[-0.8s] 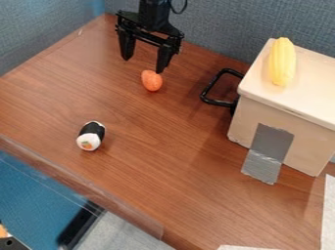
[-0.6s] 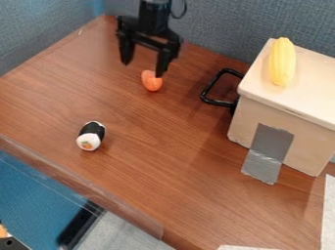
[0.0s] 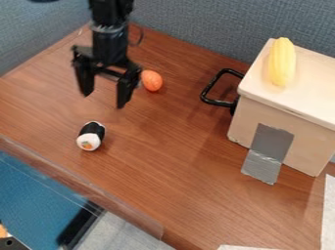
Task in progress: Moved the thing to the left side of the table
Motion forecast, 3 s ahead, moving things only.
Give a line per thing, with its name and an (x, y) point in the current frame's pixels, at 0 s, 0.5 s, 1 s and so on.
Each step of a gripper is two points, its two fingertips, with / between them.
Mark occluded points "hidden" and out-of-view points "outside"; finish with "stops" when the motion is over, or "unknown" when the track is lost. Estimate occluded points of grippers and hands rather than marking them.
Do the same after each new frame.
black and white sushi roll: (91, 136) (91, 137) (90, 139) (77, 91) (59, 56) (40, 66) (36, 72)
black robot gripper: (86, 97)/(120, 108) (74, 128)/(107, 142) (76, 142)/(100, 151) (65, 96)/(87, 102) (47, 61)/(69, 67) (30, 70)/(50, 76) (16, 74)/(46, 83)

